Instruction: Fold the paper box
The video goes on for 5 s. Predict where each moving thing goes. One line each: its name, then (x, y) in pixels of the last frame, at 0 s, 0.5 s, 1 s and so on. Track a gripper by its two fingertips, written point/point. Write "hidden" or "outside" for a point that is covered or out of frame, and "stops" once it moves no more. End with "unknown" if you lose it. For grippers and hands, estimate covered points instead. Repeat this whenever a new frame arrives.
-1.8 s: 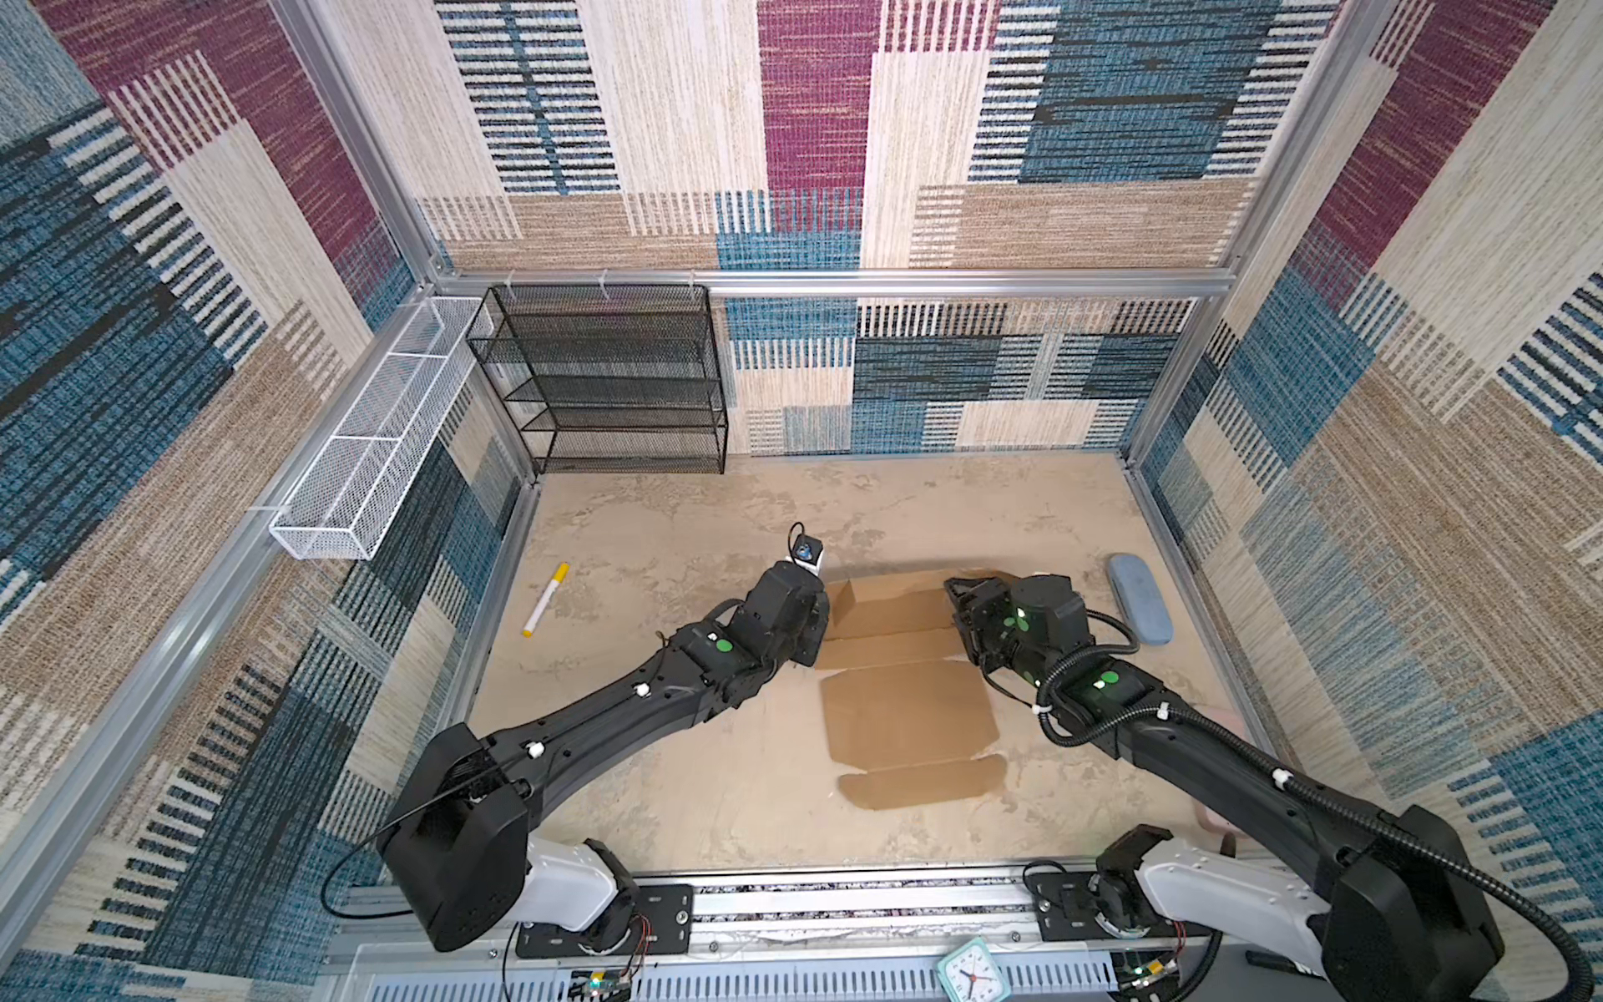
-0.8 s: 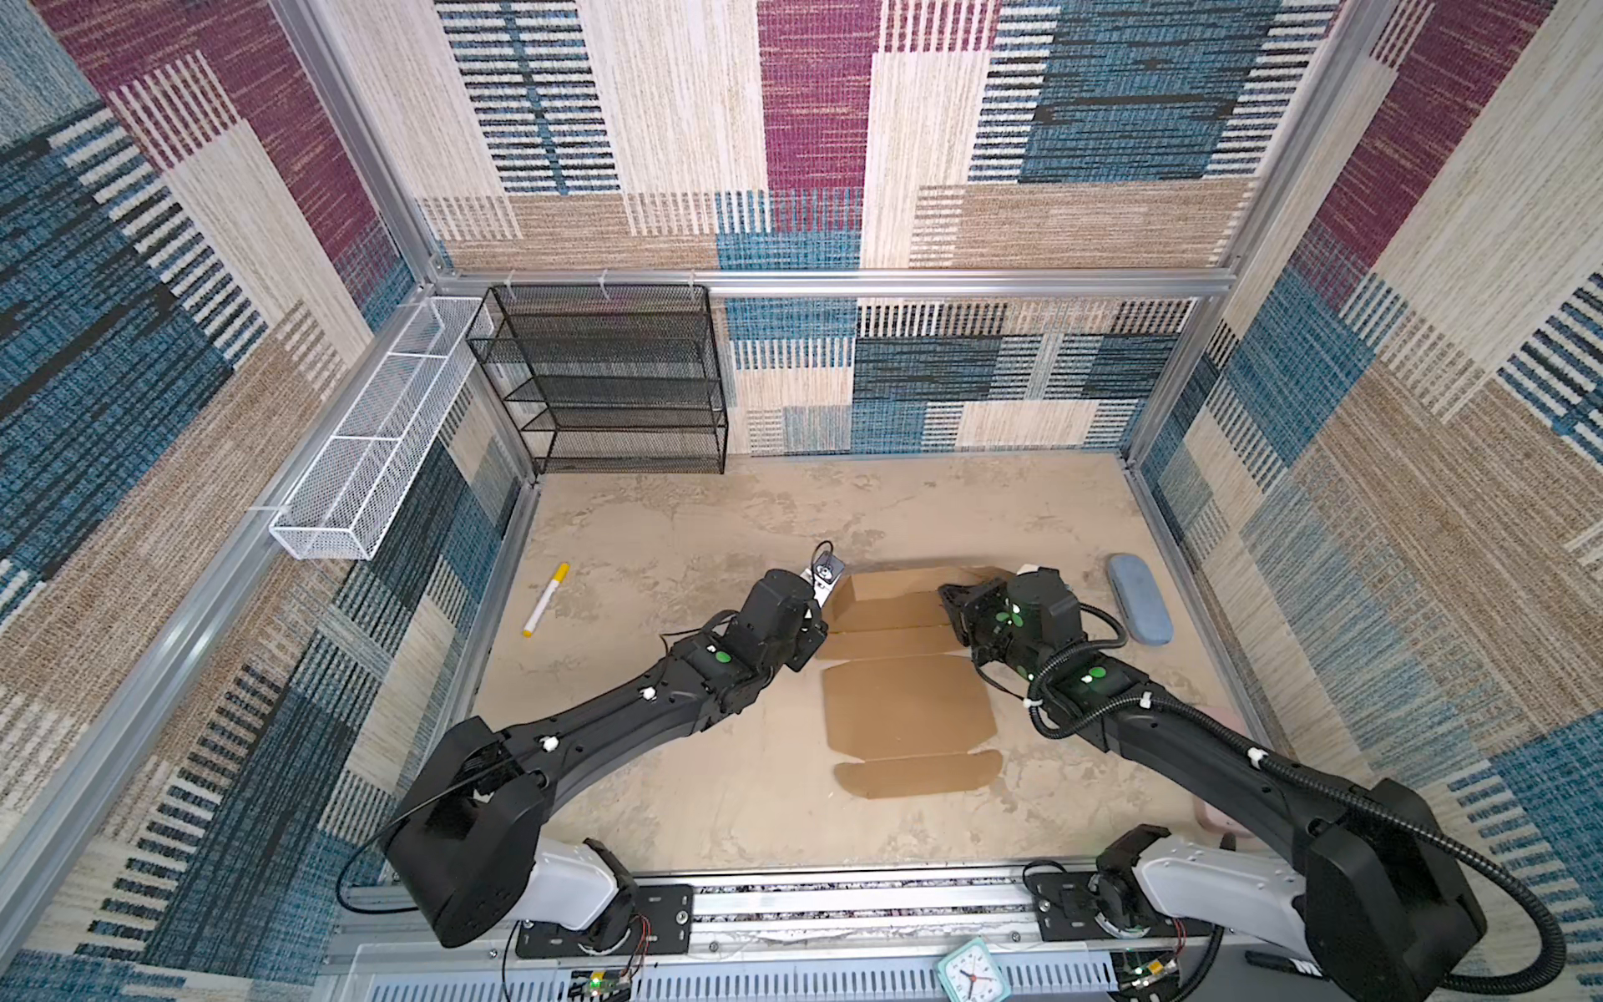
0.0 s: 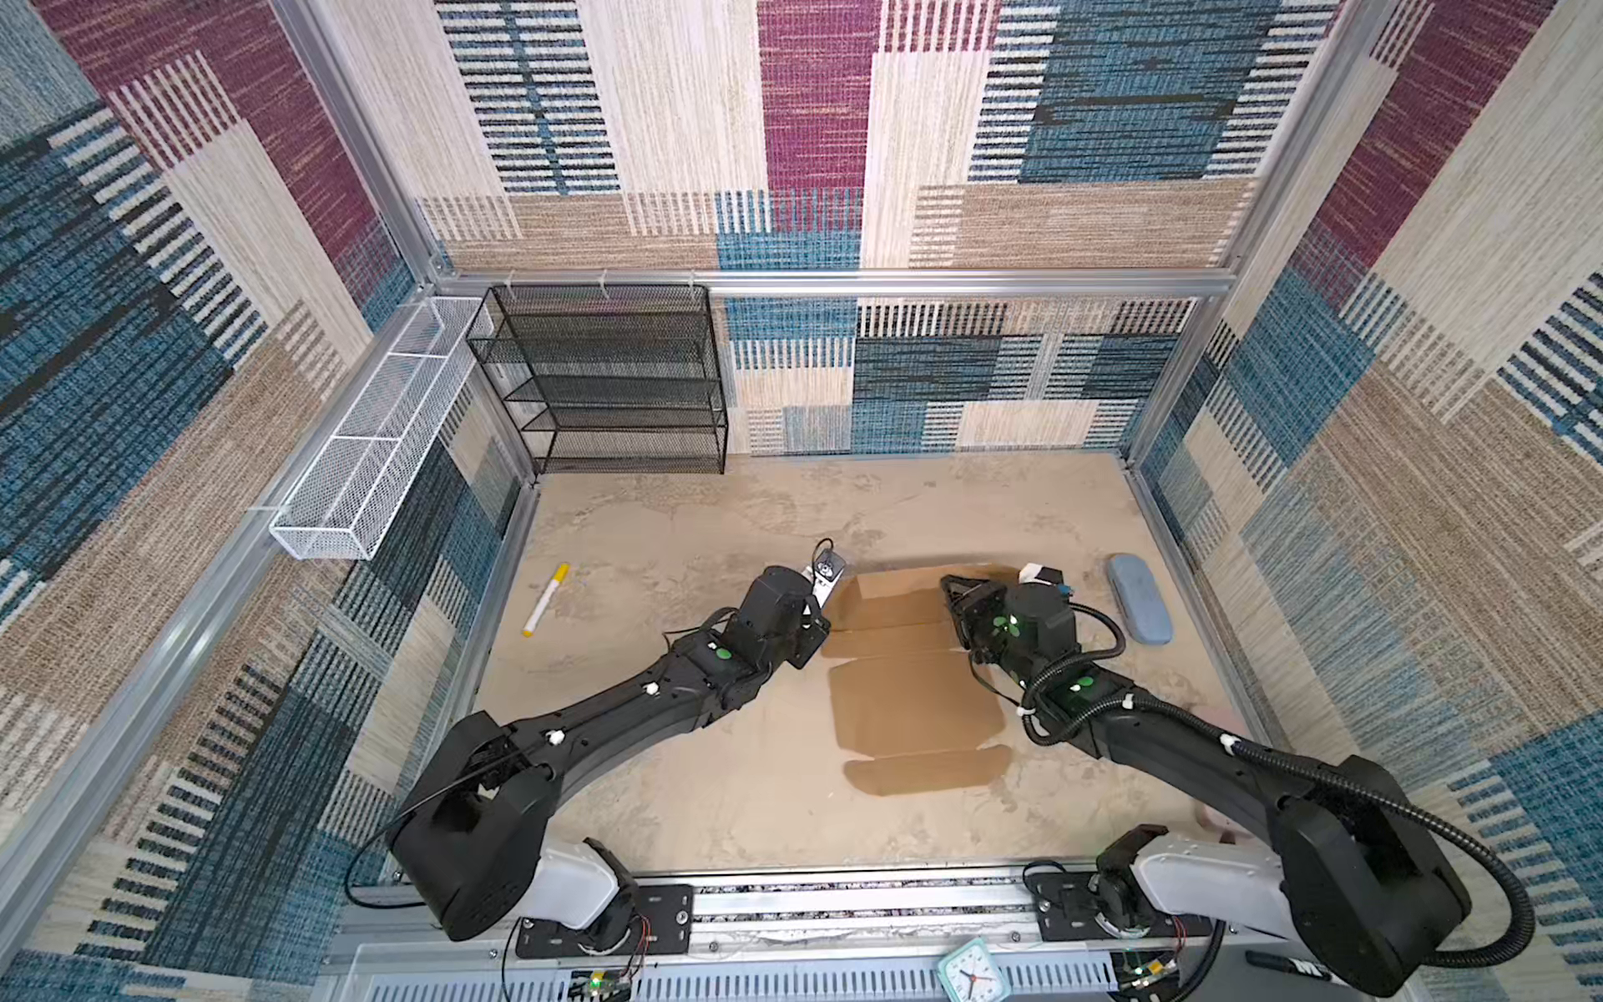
brown cardboard box: (917, 674) (917, 674) (923, 676) (922, 679) (922, 679) (932, 684) (942, 699) (947, 726) stops
robot's left gripper: (806, 601)/(808, 603) (810, 602)/(812, 603) (813, 613)/(815, 615) (746, 557)/(803, 583) (739, 566)/(794, 584) (786, 593)/(835, 613) (793, 619)/(843, 636) (801, 642)/(851, 657) (817, 657)/(866, 682) (801, 646)/(852, 674) (792, 637)/(836, 660)
robot's right gripper: (946, 578)/(951, 593) (946, 578)/(947, 580) (947, 580)/(947, 581) (950, 583)/(950, 584) (949, 584)/(949, 585) (949, 584)/(949, 585) (951, 591)/(951, 592) (951, 605)/(951, 606) (963, 610)/(964, 611) stops

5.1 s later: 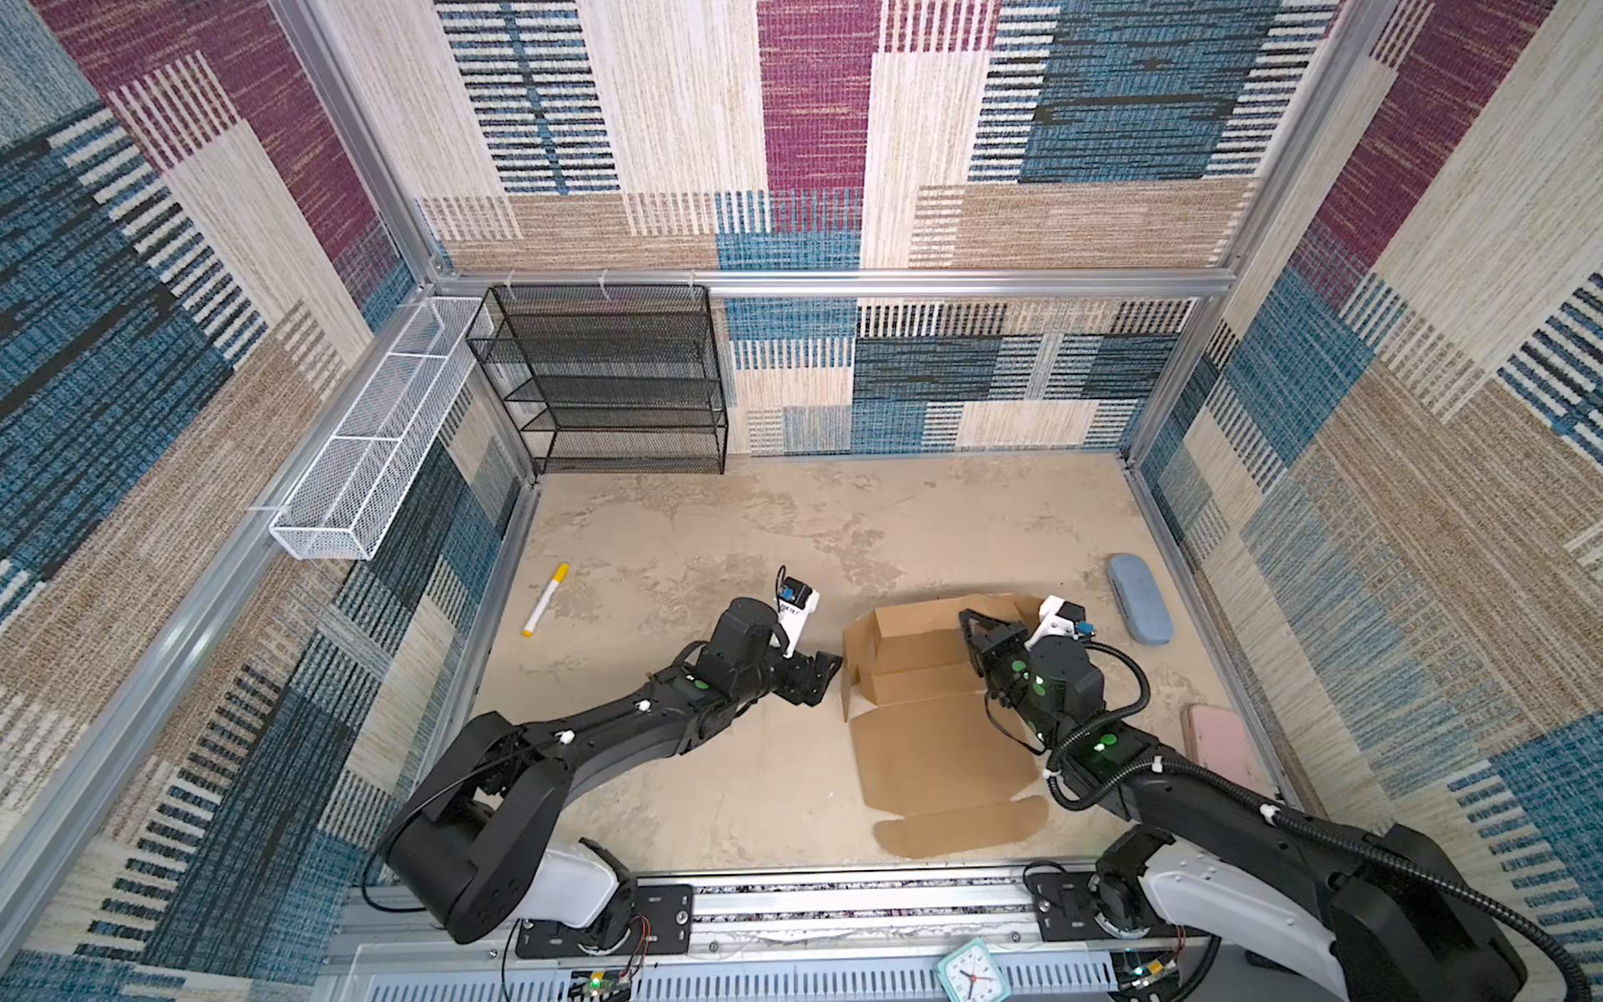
brown cardboard box: (947, 721) (948, 721) (948, 721) (940, 720) (933, 719) (926, 717) (916, 719) (897, 724) (873, 726) (856, 728) (848, 730)
robot's left gripper: (796, 639)/(840, 662) (821, 639)/(861, 665) (839, 644)/(879, 673) (854, 638)/(890, 664) (853, 640)/(883, 659) (854, 646)/(874, 657) (851, 643)/(862, 649) (850, 639)/(854, 641) (828, 633)/(832, 635) (815, 630)/(819, 632) (790, 639)/(794, 641)
robot's right gripper: (964, 613)/(964, 614) (963, 613)/(963, 614) (963, 612)/(963, 613) (959, 614)/(959, 615) (954, 616)/(955, 617) (949, 617)/(950, 618) (945, 618)/(945, 619) (941, 622)/(941, 623) (922, 609)/(927, 625) (897, 585)/(901, 600) (913, 579)/(924, 592)

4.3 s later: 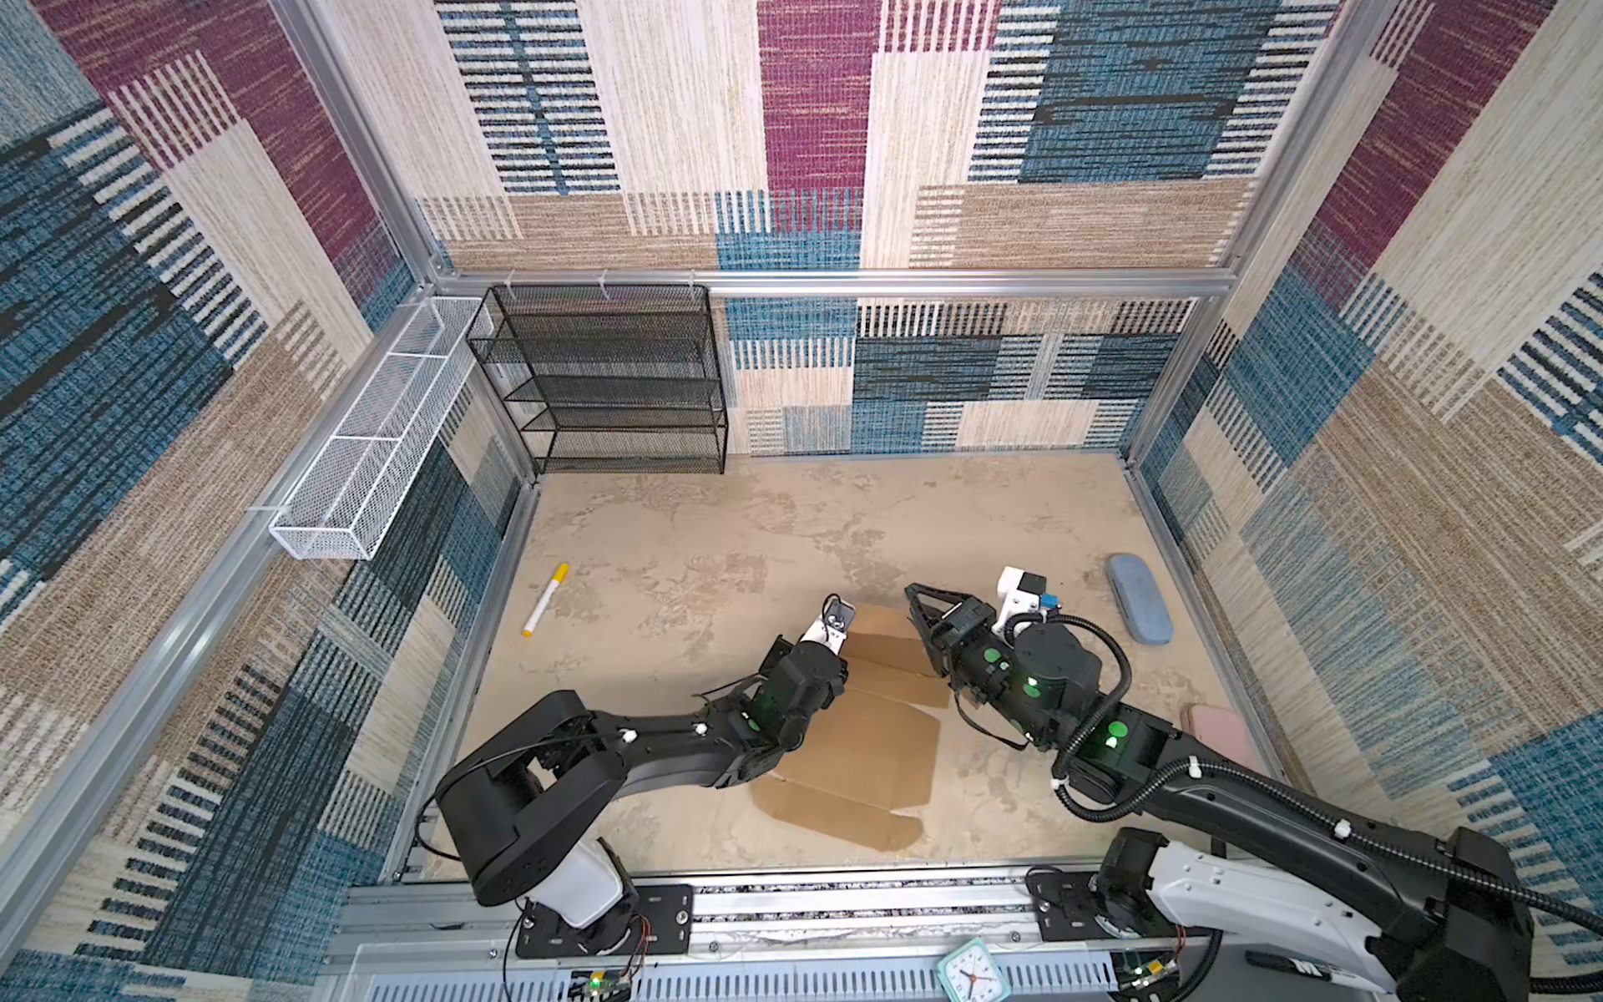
brown cardboard box: (859, 726) (851, 729) (844, 732) (839, 734) (839, 734) (837, 734) (828, 724) (820, 705) (822, 702) stops
robot's left gripper: (817, 631)/(821, 633) (799, 635)/(803, 637) (787, 644)/(790, 645) (783, 649)/(787, 650) (783, 648)/(787, 650) (783, 648)/(787, 649) (770, 646)/(774, 647) (736, 623)/(741, 623) (736, 624)/(741, 624) (739, 622)/(743, 622) (757, 620)/(761, 621)
robot's right gripper: (911, 587)/(914, 605) (897, 586)/(903, 599) (900, 603)/(914, 614) (885, 637)/(899, 646) (878, 632)/(886, 637) (884, 635)/(890, 640) (927, 647)/(947, 658) (921, 733)/(935, 728) (899, 739)/(907, 727) (906, 747)/(906, 744) (915, 757)/(914, 756)

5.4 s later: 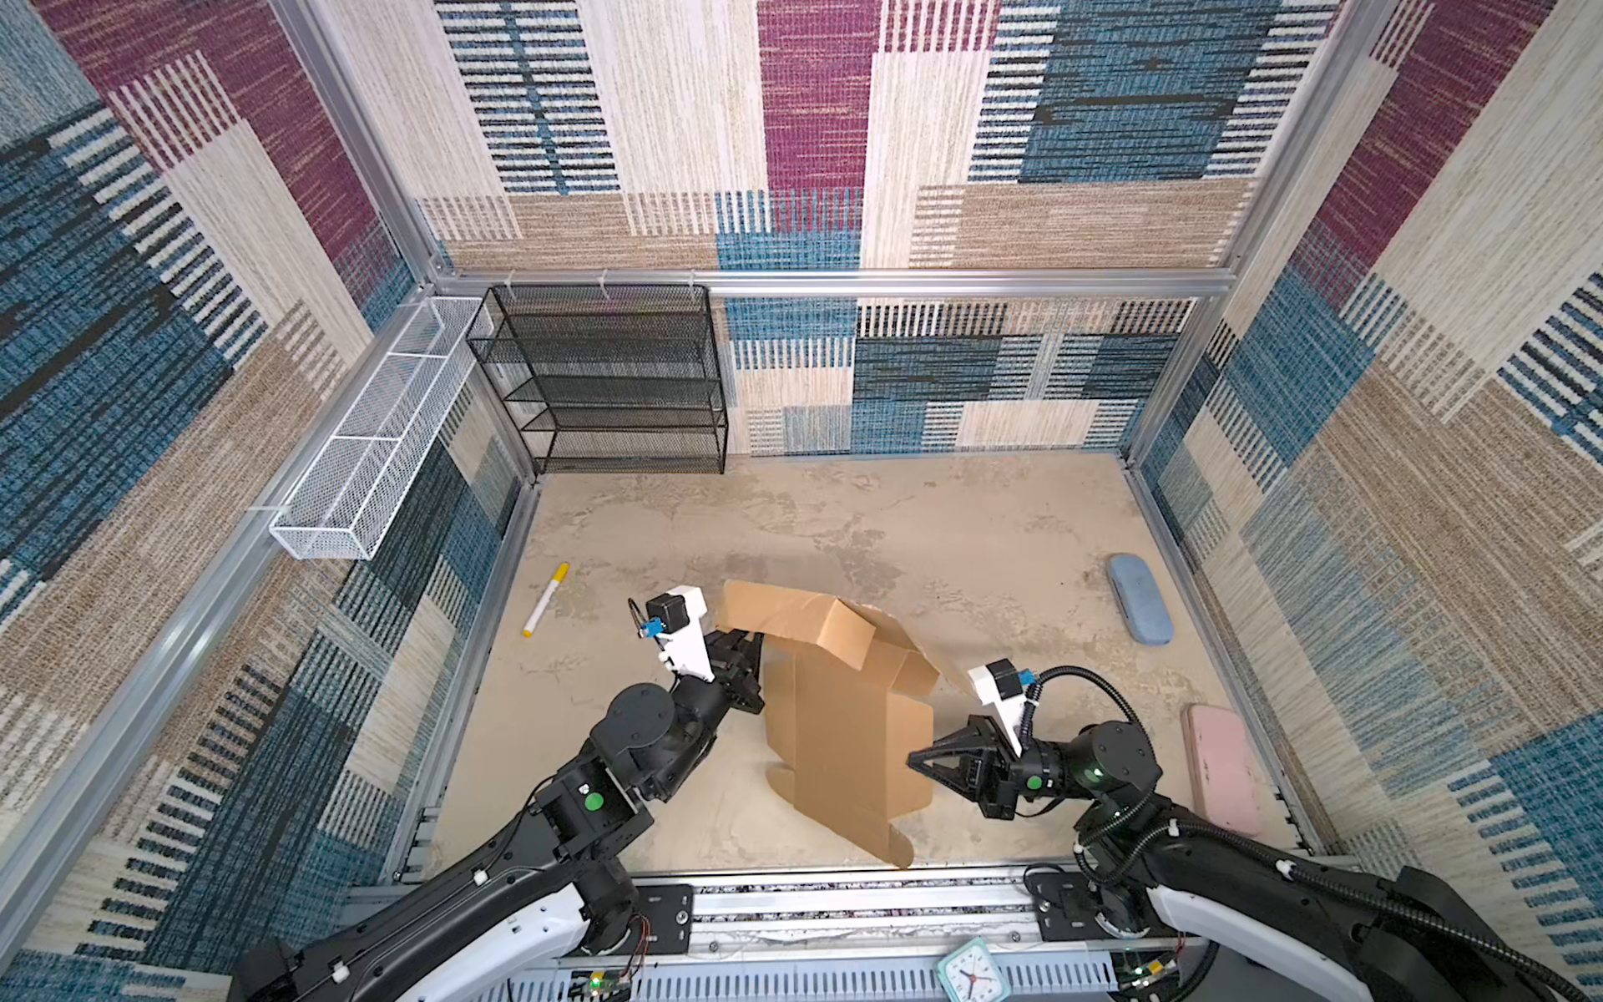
brown cardboard box: (837, 711) (853, 726) (834, 726) (809, 737) (816, 737) (821, 736) (819, 738) (805, 743) (795, 746) stops
robot's left gripper: (763, 615)/(766, 616) (773, 622)/(777, 623) (747, 639)/(752, 640) (728, 660)/(732, 660) stops
robot's right gripper: (910, 757)/(910, 756) (936, 734)/(934, 713) (930, 729)/(936, 720) (922, 717)/(933, 719) (892, 698)/(905, 700) (877, 683)/(890, 685) (848, 682)/(859, 681) (865, 682)/(876, 677) (932, 612)/(958, 613) (912, 633)/(933, 637) (888, 662)/(904, 667)

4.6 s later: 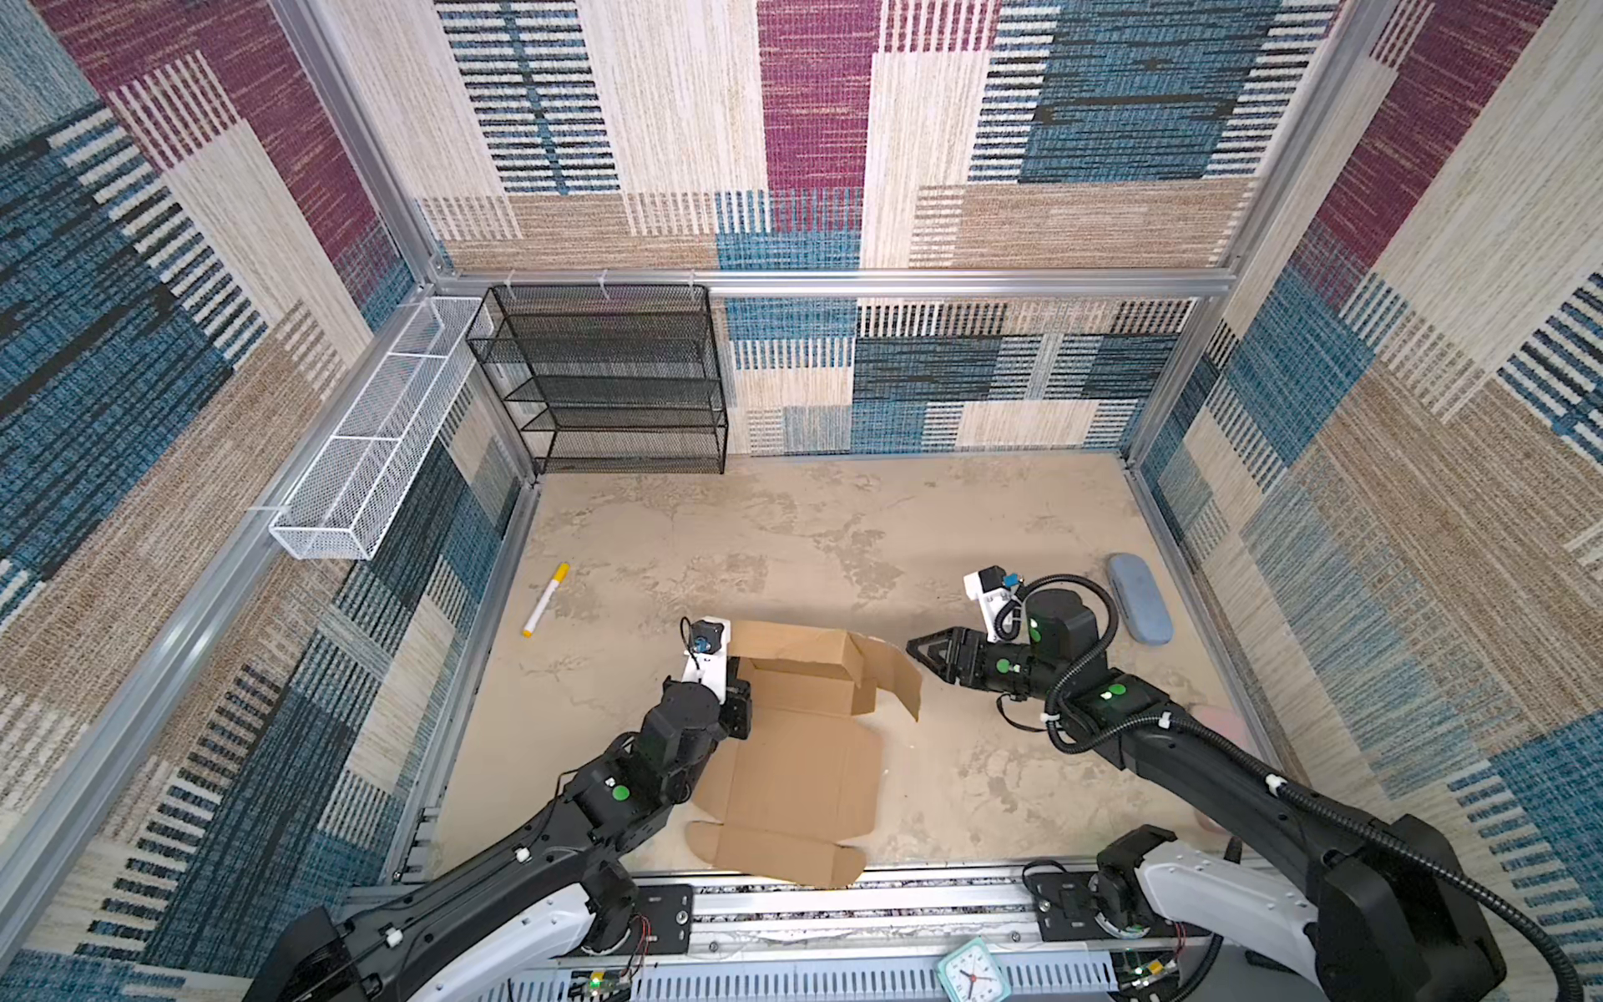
robot's right gripper: (909, 645)/(928, 650) (884, 664)/(901, 668) (873, 683)/(888, 683) (863, 697)/(878, 689) (862, 711)/(879, 698) (849, 701)/(870, 681) (850, 684)/(877, 665) (844, 673)/(871, 660) (857, 660)/(878, 655) (859, 653)/(860, 653) (855, 673)/(873, 667)

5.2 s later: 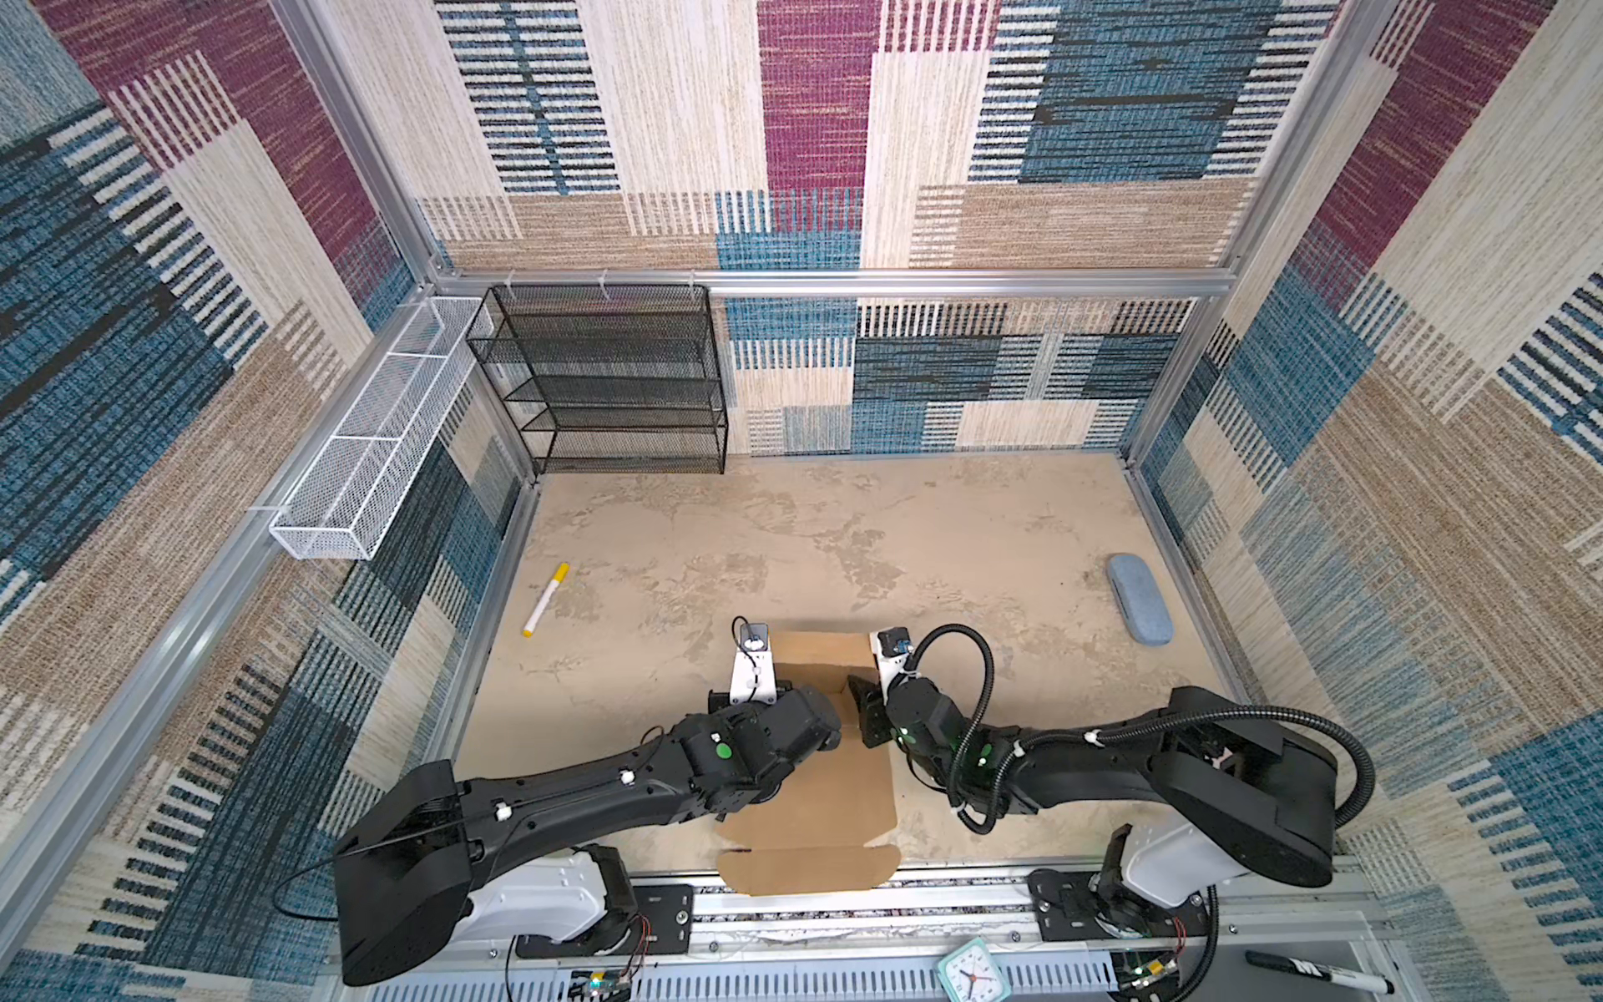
brown cardboard box: (817, 762) (822, 757) (819, 762) (824, 736) (825, 739) (826, 741) (834, 735) (843, 727) (850, 720) (855, 724) (849, 734)
robot's right gripper: (853, 679)/(872, 673) (857, 669)/(860, 668) (863, 685)/(875, 682) (859, 699)/(876, 694) (890, 671)/(916, 662) (869, 677)/(895, 659) (864, 664)/(888, 647) (866, 654)/(888, 637) (865, 647)/(887, 630) (879, 648)/(902, 631) (882, 661)/(905, 643)

